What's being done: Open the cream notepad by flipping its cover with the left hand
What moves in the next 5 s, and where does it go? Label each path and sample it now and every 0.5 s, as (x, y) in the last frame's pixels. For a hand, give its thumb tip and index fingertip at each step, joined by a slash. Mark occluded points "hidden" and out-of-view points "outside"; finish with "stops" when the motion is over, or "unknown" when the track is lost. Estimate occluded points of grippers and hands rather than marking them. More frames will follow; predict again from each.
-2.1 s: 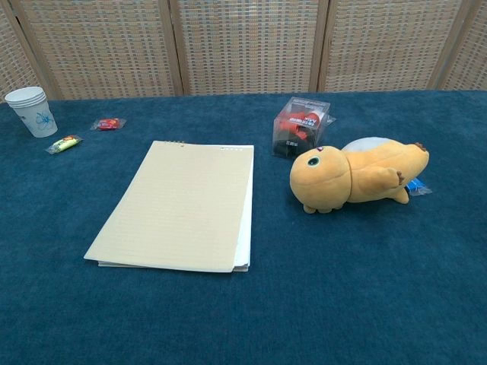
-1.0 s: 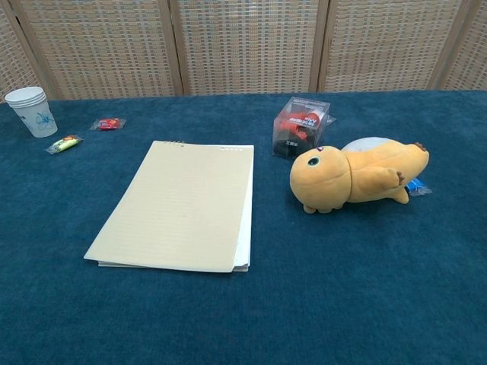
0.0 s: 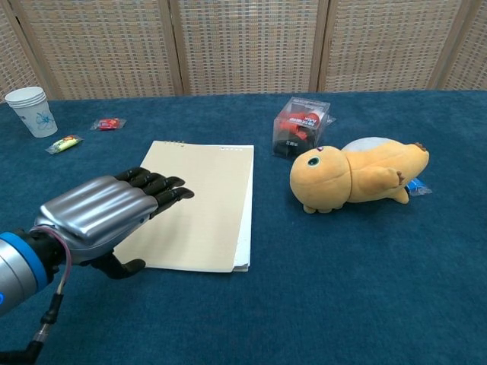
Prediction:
cream spiral notepad: (185, 207) (185, 207) (185, 206) (187, 204) (188, 202) (191, 197) (192, 195) (191, 195) (191, 194) (191, 195) (188, 200)
silver and black robot hand: (144, 263)/(193, 195) (156, 273)/(205, 207) (162, 275)/(209, 212) (171, 265)/(215, 211) (177, 258)/(217, 209) (184, 243)/(221, 201) (181, 226)/(214, 189) (170, 221)/(201, 177) (167, 215)/(181, 195) (163, 203)/(171, 196) (149, 209)/(156, 206)

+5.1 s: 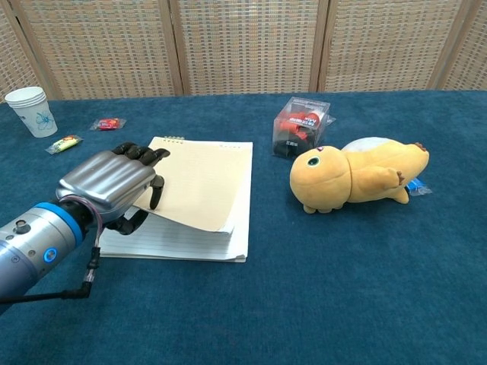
cream spiral notepad: (187, 202) (178, 217) (162, 244) (146, 269) (126, 291) (116, 295) (106, 258) (121, 224) (135, 214) (145, 204) (149, 207)
silver and black robot hand: (146, 211)/(152, 208) (132, 231)/(139, 227) (102, 261)/(116, 251) (71, 293)/(91, 276) (37, 332)/(64, 309) (22, 316)/(43, 302) (61, 171)/(73, 170) (114, 98)/(126, 78) (158, 84)/(169, 61) (185, 62)/(193, 38) (190, 78)/(204, 41)

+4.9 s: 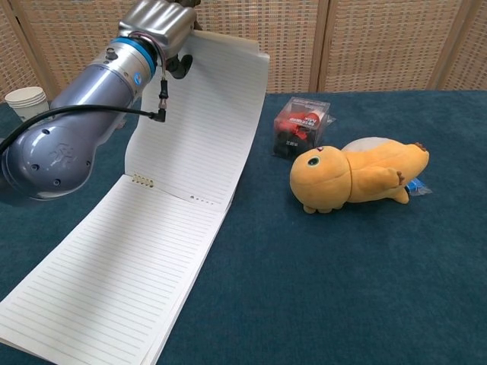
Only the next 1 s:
cream spiral notepad: (148, 204) (146, 221) (145, 228)
silver and black robot hand: (189, 57)/(200, 34) (181, 106)/(203, 40) (108, 130)/(137, 43)

